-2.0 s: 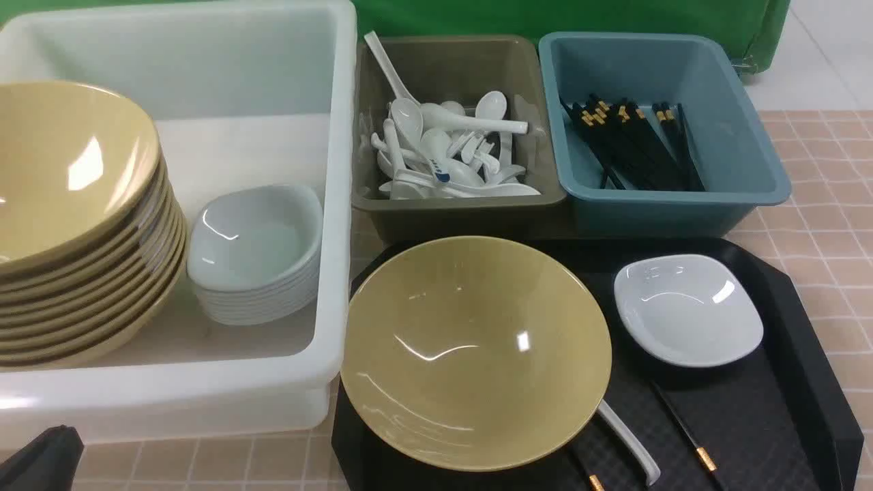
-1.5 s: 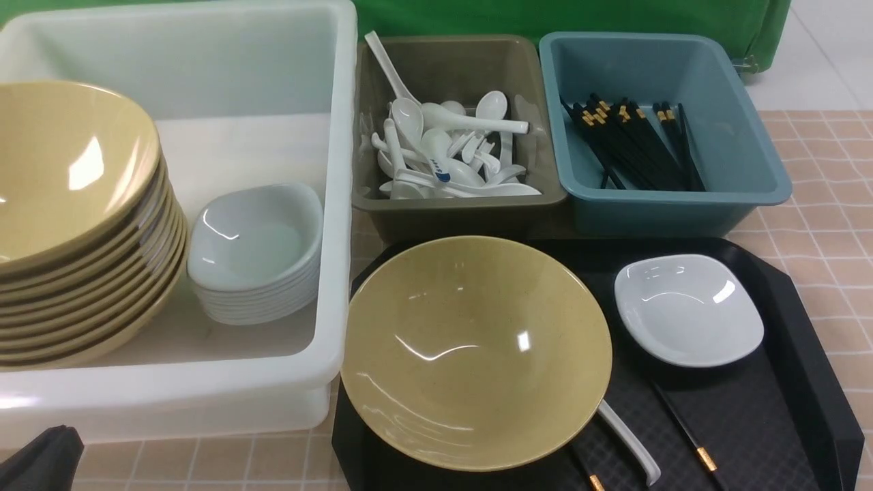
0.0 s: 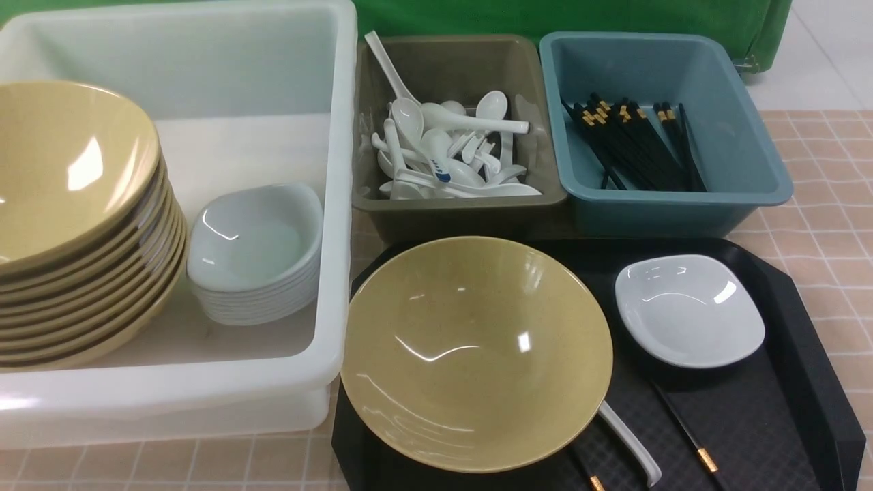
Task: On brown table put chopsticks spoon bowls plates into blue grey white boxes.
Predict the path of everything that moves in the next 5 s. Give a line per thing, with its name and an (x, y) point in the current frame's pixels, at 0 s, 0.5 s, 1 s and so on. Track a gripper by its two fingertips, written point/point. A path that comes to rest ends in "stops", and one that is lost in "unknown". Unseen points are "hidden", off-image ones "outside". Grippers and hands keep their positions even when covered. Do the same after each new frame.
large yellow bowl: (477, 353) (477, 353) (477, 353) (496, 361) (515, 369) (522, 372) (523, 366) (481, 321) (261, 236) (41, 151) (31, 159)
black chopstick with gold band: (548, 404) (548, 404) (548, 404) (556, 403) (563, 403) (566, 402) (568, 401) (576, 397) stops
robot's left gripper: outside outside (350, 210)/(350, 210) (543, 365)/(543, 365) (667, 410)/(668, 410) (445, 228)/(478, 254) (446, 297)/(475, 320) (465, 175)/(466, 176) outside outside outside
robot's right gripper: outside outside (824, 405)/(828, 404) (789, 398)/(792, 397) (787, 399)/(791, 397) (772, 408)/(777, 405) (771, 409)/(775, 406) (771, 408)/(776, 406) (770, 409)/(777, 405) (760, 413)/(767, 409) (752, 402)/(762, 398)

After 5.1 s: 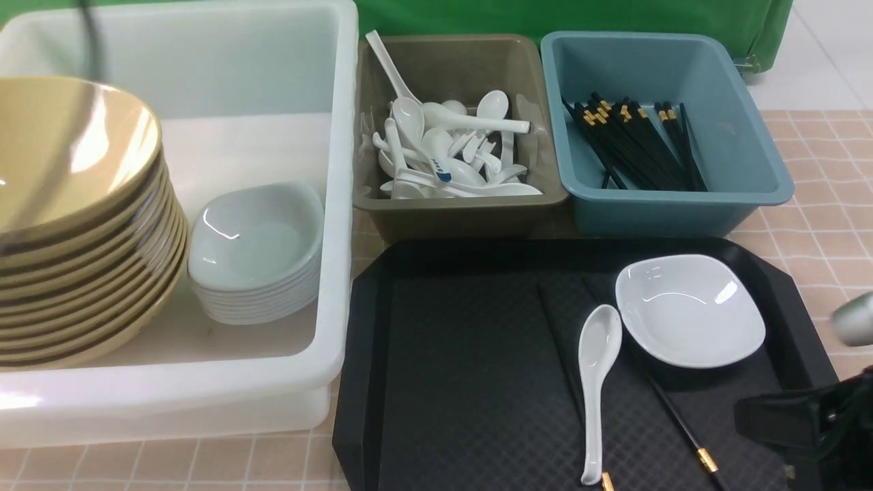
small white dish: (689, 310) (689, 310) (689, 310) (689, 310) (689, 310) (688, 310) (686, 311) (640, 269) (403, 190) (276, 193) (254, 229)
white soup spoon: (599, 390) (599, 390) (600, 389) (592, 334) (526, 137) (473, 138) (473, 138) (473, 138) hidden hidden (473, 138)
robot's left gripper: outside outside (135, 431)/(135, 431) (126, 417)/(127, 418) (119, 388)/(119, 389) stops
robot's right gripper: (742, 413)/(755, 408) (627, 451)/(655, 431) (572, 374)/(608, 365) (585, 359)/(593, 356) (499, 50)/(513, 44) (635, 194)/(685, 178) (696, 315)/(748, 304) (695, 273)/(701, 273) (403, 151)/(410, 150) (314, 166)/(359, 150) (576, 285)/(614, 255)

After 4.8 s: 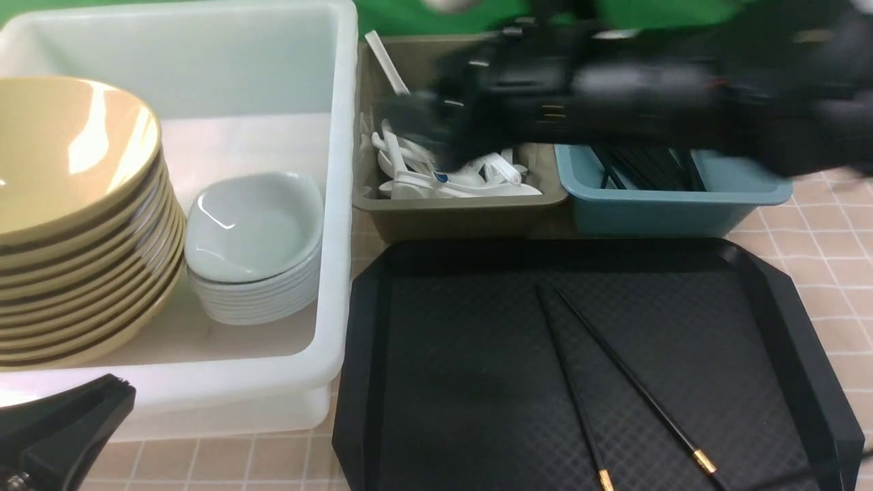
black chopstick with gold band: (644, 391) (640, 392) (638, 391) (630, 206) (631, 100) (644, 137) (652, 160) stops
black chopstick with gold band: (576, 397) (576, 397) (569, 398) (555, 401) (555, 401) (555, 401) (555, 365) (601, 155) (634, 106) (644, 130) (644, 130)
robot's right gripper: (396, 121)/(446, 85) (664, 392)/(695, 372) (662, 452)/(670, 446) (633, 164)/(642, 158) (616, 145)/(651, 138) (580, 440)/(607, 417) (572, 419)/(579, 413) (616, 11)/(632, 4) outside (748, 266)/(752, 263) (811, 436)/(816, 436)

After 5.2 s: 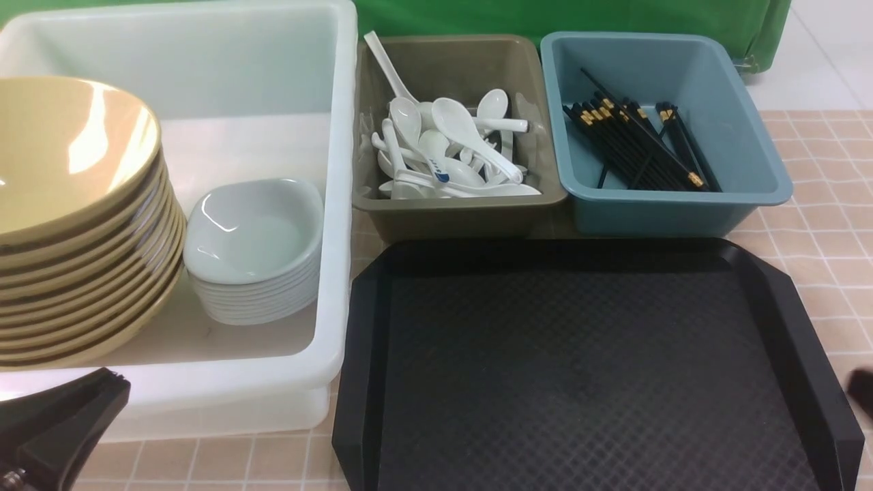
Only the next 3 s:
robot's left gripper: (119, 384)/(119, 384) (119, 384)/(120, 385) (120, 384)/(120, 385) (119, 385)/(120, 386) (77, 432)/(78, 432) (80, 441)/(81, 441) (81, 441)/(81, 441)
robot's right gripper: (853, 393)/(857, 393) outside outside stops

